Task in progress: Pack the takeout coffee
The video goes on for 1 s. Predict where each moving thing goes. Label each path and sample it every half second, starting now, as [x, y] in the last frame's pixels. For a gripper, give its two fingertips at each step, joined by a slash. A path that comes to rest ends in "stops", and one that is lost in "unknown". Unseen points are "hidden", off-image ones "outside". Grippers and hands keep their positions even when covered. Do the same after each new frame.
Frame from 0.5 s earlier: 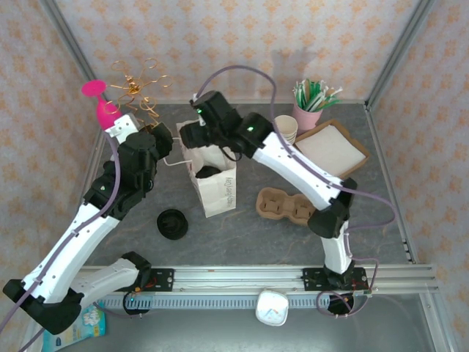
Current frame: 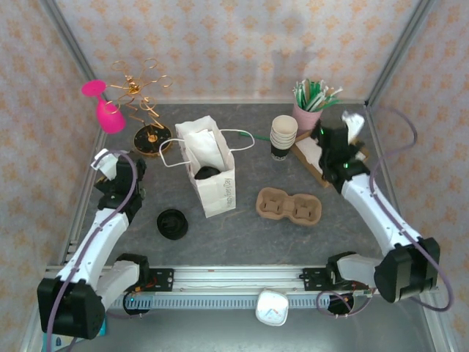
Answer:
robot's left gripper: [104, 177]/[126, 157] [121, 177]/[145, 166] [127, 168]/[152, 161]
robot's right gripper: [324, 124]/[351, 138] [333, 151]/[357, 163] [321, 160]/[345, 167]

